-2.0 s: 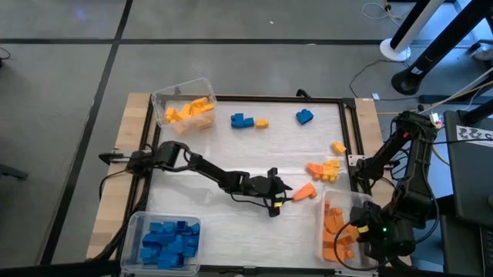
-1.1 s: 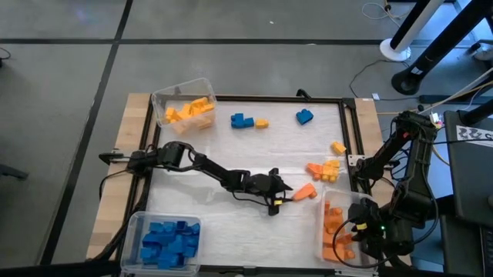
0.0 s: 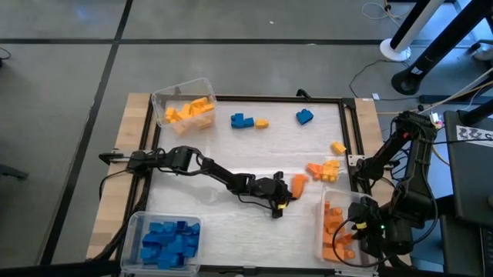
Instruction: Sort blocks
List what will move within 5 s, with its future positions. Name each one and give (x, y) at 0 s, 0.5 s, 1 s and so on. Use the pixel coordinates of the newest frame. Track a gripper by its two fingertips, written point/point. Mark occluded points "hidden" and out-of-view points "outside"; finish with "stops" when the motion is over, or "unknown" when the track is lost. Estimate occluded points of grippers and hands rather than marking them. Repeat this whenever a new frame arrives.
long orange block: (299, 185) (300, 185) (307, 202) (316, 209) (316, 206) (316, 216) (297, 222) hidden (285, 216) stops
robot's left gripper: (297, 198)/(297, 199) (298, 199)/(298, 199) (301, 216)/(301, 216) (309, 226)/(308, 226) (322, 235)/(322, 235) (322, 238)/(322, 238) (324, 232)/(324, 232) (315, 229)/(315, 229) (282, 226)/(277, 232) stops
robot's right gripper: (352, 238)/(352, 230) (349, 237)/(350, 229) (341, 232)/(340, 223) (334, 220)/(333, 211) (331, 209)/(331, 200) (332, 208)/(332, 198) (334, 211)/(333, 201) (334, 212)/(333, 202) (333, 216)/(332, 207) stops

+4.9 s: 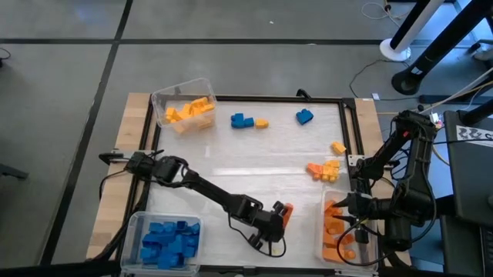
long orange block: (285, 216) (287, 215) (297, 214) (307, 213) (324, 229) (327, 218) (336, 222) (336, 219) stops
robot's left gripper: (283, 228)/(278, 234) (284, 221)/(280, 226) (288, 219)/(287, 220) (299, 225)/(299, 225) (315, 245)/(315, 245) (320, 233)/(320, 233) (329, 238)/(329, 238) (331, 230)/(329, 234) (329, 225)/(325, 234) (325, 217)/(322, 225) (294, 195)/(291, 203)
robot's right gripper: (332, 217)/(332, 207) (332, 217)/(332, 207) (331, 216)/(331, 206) (328, 210)/(328, 200) (329, 190)/(330, 180) (329, 187)/(331, 178) (329, 187)/(331, 178) (329, 187)/(331, 178) (329, 188)/(331, 178) (329, 189)/(331, 179) (316, 164)/(320, 156)

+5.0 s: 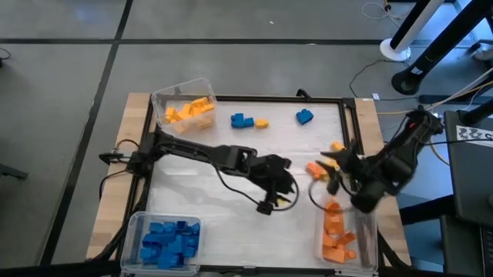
small blue block: (304, 116) (304, 116) hidden hidden hidden (304, 116) (305, 116) (305, 115) (304, 114) (303, 111) (285, 121)
robot's left gripper: (294, 195)/(291, 203) (257, 166)/(255, 174) (233, 152)/(232, 160) (216, 146)/(215, 154) stops
robot's right gripper: (316, 164)/(320, 156) (326, 133)/(331, 126) (304, 119)/(306, 112) (295, 130)/(299, 125) (297, 130)/(302, 125) (300, 134)/(305, 130) (299, 127)/(304, 124) (300, 126)/(306, 124) (298, 121)/(304, 119) (299, 117)/(300, 117) (295, 120)/(295, 119)

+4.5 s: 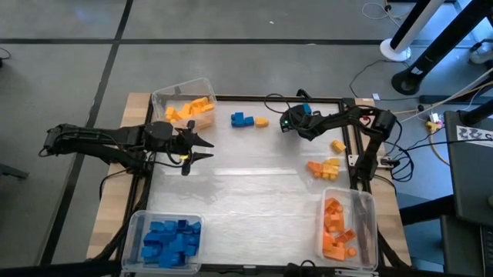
small blue block: (303, 111) (285, 121) (266, 132) (249, 142) (240, 153) (233, 162) (232, 163) stops
robot's left gripper: (214, 148)/(214, 155) (214, 148)/(213, 155) (214, 148)/(213, 155) (213, 150)/(213, 157) (224, 167)/(222, 174) (221, 178)/(217, 185) (226, 172)/(222, 183) (229, 176)/(224, 185) (230, 175)/(226, 182) (232, 167)/(227, 174) (239, 170)/(235, 175)
robot's right gripper: (299, 117)/(300, 117) (295, 120)/(295, 119) (273, 132)/(273, 132) (247, 152)/(248, 152) (239, 160)/(239, 160) (235, 172)/(235, 172) (235, 173)/(235, 173) (234, 176)/(234, 175) stops

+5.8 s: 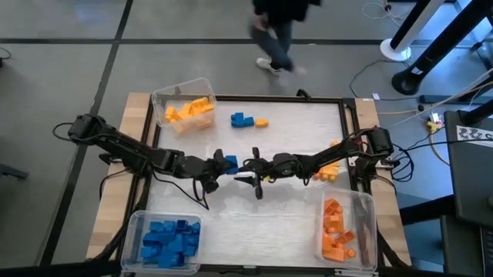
small blue block: (230, 165) (214, 171) (198, 177) (179, 212) (176, 226) stops
robot's left gripper: (237, 166)/(235, 169) (229, 160)/(228, 163) (208, 167)/(209, 173) (177, 226)/(172, 234) (181, 231)/(173, 243) (178, 221)/(169, 233) (177, 202)/(170, 214) (181, 182)/(177, 194) (183, 177)/(180, 190) stops
robot's right gripper: (234, 179)/(234, 173) (235, 174)/(234, 166) (236, 169)/(236, 161) (236, 170)/(236, 161) (236, 170)/(236, 161) (239, 144)/(242, 137) (239, 122)/(242, 115) (257, 106)/(258, 98) (257, 117)/(257, 110) (259, 121)/(258, 114) (258, 122)/(258, 115)

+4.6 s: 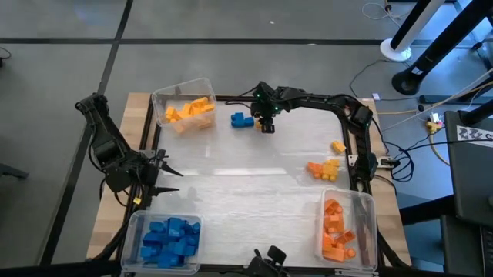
small yellow block: (262, 123) (262, 123) (262, 123) (261, 123) (259, 123) (241, 118) (213, 104) (201, 98) (200, 102) stops
robot's left gripper: (183, 177)/(180, 189) (183, 176)/(180, 189) (184, 177)/(181, 189) (184, 178)/(182, 190) (184, 178)/(182, 190) (184, 178)/(181, 190) (184, 178)/(181, 190) (185, 179)/(182, 191) (185, 178)/(182, 191) (185, 179)/(182, 192) (197, 161)/(198, 174)
robot's right gripper: (259, 122)/(259, 115) (258, 122)/(258, 115) (259, 124)/(259, 113) (260, 129)/(260, 118) (259, 127)/(259, 122) (243, 127)/(243, 121) (203, 102)/(204, 94) (200, 101)/(202, 94) (201, 102)/(203, 92) (219, 100)/(219, 88) (248, 99)/(248, 86)

